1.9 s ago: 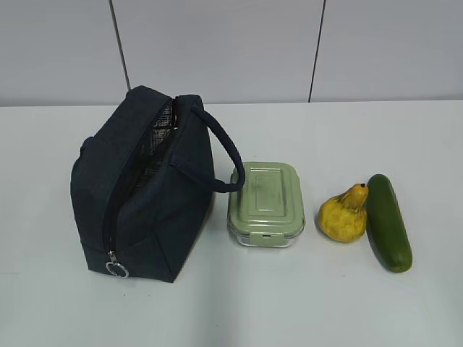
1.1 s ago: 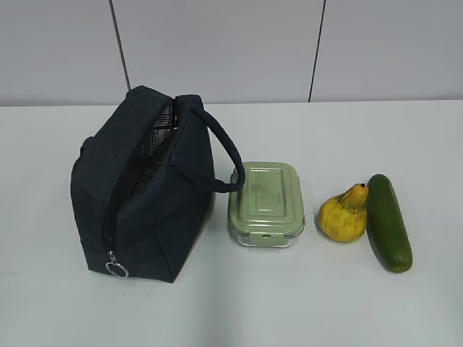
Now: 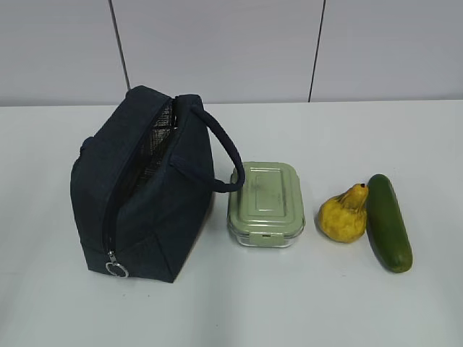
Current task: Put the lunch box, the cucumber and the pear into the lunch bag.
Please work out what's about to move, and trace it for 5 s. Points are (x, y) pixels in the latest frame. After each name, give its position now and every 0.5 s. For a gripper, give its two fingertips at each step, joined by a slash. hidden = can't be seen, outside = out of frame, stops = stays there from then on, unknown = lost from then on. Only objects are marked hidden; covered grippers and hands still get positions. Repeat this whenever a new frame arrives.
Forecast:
green cucumber: (389, 223) (389, 223) (389, 223) (389, 223) (389, 223) (389, 223) (388, 224) (393, 221) (355, 146) (219, 47) (116, 72)
robot's left gripper: outside outside (47, 133)/(76, 137) (76, 147)/(100, 145) (94, 168)/(112, 167) (106, 170)/(107, 170) stops
robot's right gripper: outside outside (433, 176)/outside (425, 182)/(455, 192) (401, 176)/(429, 186) (389, 185)/(416, 192) (373, 175)/(401, 180) (366, 206)/(392, 211) (369, 129)/(392, 133) outside (99, 69)/(122, 65)

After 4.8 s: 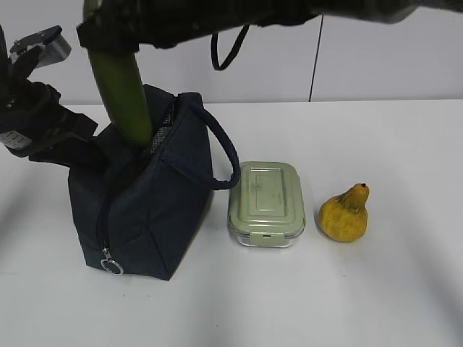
yellow pear: (344, 215) (344, 215) (343, 214) (340, 209) (338, 204) (245, 76) (134, 128) (150, 166) hidden hidden hidden
robot's right gripper: (89, 31)/(114, 30) (115, 61)/(148, 53) (310, 124)/(336, 119) (336, 197)/(360, 190) (344, 205)/(356, 201) (251, 46)/(262, 48) (151, 119)/(162, 116) (158, 127)/(187, 122) (281, 110)/(306, 111) (298, 181)/(321, 189) (272, 198)/(290, 212)

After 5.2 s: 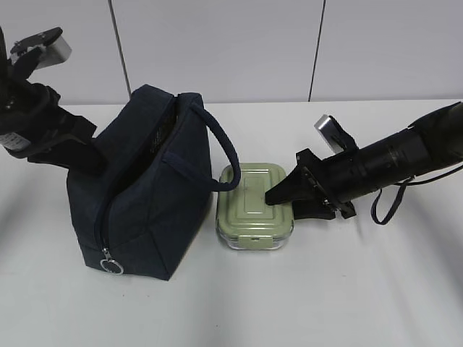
dark blue lunch bag: (144, 185) (144, 185) (145, 185) (154, 184) (154, 184) (146, 187) (144, 187) (155, 186) (190, 188) (225, 190) (233, 191)
green-lidded lunch box: (255, 206) (287, 112) (153, 52) (186, 139) (180, 167) (155, 178) (153, 180) (158, 182) (194, 184) (229, 185) (237, 185)
yellow pear: hidden hidden hidden (171, 177) hidden hidden hidden (185, 165) hidden hidden hidden
robot's left gripper: (104, 169)/(105, 169) (104, 169)/(105, 169) (104, 169)/(105, 169) (104, 169)/(105, 169) (105, 168)/(105, 168) (105, 169)/(105, 169) (105, 169)/(105, 169) (116, 170)/(116, 170) (161, 160)/(162, 160) (184, 159)/(191, 160) (159, 115)/(178, 120)
robot's right gripper: (270, 203)/(282, 214) (305, 113)/(318, 123) (164, 36)/(183, 44) (197, 134)/(214, 133) (186, 164)/(206, 162) (156, 110)/(187, 109) (181, 145)/(208, 144) (211, 155)/(212, 155) (273, 139)/(274, 139) (285, 157)/(293, 156) (277, 84)/(295, 77)

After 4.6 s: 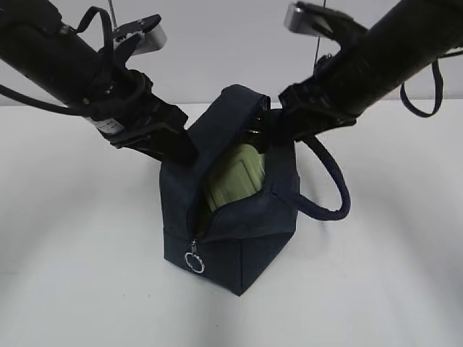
robot's left gripper: (180, 158)/(195, 160) (147, 115)/(167, 122) (118, 161)/(137, 172) stops
robot's right gripper: (272, 142)/(289, 139) (271, 106)/(287, 97) (267, 278)/(282, 261) (268, 282)/(283, 265) (273, 283)/(289, 266) (203, 313)/(219, 296) (211, 293)/(227, 279) (194, 279)/(210, 266) (187, 277)/(203, 264) (190, 284)/(205, 272) (194, 280)/(202, 273)

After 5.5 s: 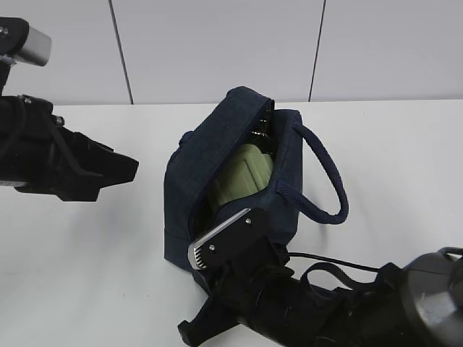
dark blue lunch bag: (235, 192) (237, 192) (238, 193) (233, 197) (229, 199) (230, 200) (231, 201) stops
robot's left gripper: (119, 160)/(136, 169) (119, 159)/(136, 168) (134, 179)/(148, 188) (143, 220)/(154, 238) (170, 231)/(177, 243) (176, 240)/(176, 240) (177, 241)/(177, 241) (178, 241)/(178, 241) (156, 129)/(171, 136) (214, 89)/(227, 88) (243, 102)/(257, 102)
robot's right gripper: (199, 276)/(199, 276) (199, 269)/(200, 269) (189, 242)/(189, 241) (183, 221)/(183, 220) (183, 221)/(184, 221) (183, 171)/(183, 171) (257, 94)/(257, 94) (292, 103)/(292, 103) (292, 105)/(292, 105) stops

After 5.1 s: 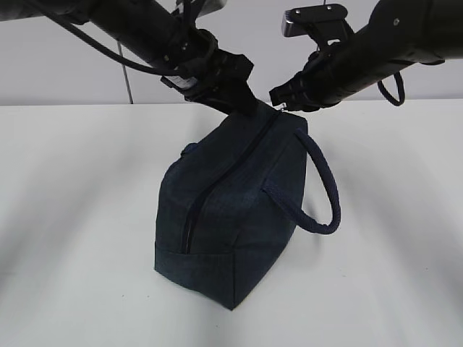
dark blue lunch bag: (234, 202) (232, 200) (225, 199) (219, 197) (215, 196) stops
robot's left gripper: (244, 110)/(257, 109) (247, 110)/(248, 110) (241, 97)/(242, 97) (230, 89)/(243, 91) (178, 109)/(192, 115) (116, 44)/(131, 49) outside outside outside stops
robot's right gripper: (291, 107)/(291, 107) (289, 115)/(289, 115) (293, 138)/(293, 138) (273, 121)/(293, 119) (273, 93)/(298, 91) (340, 77)/(371, 72) (443, 165)/outside outside outside stops

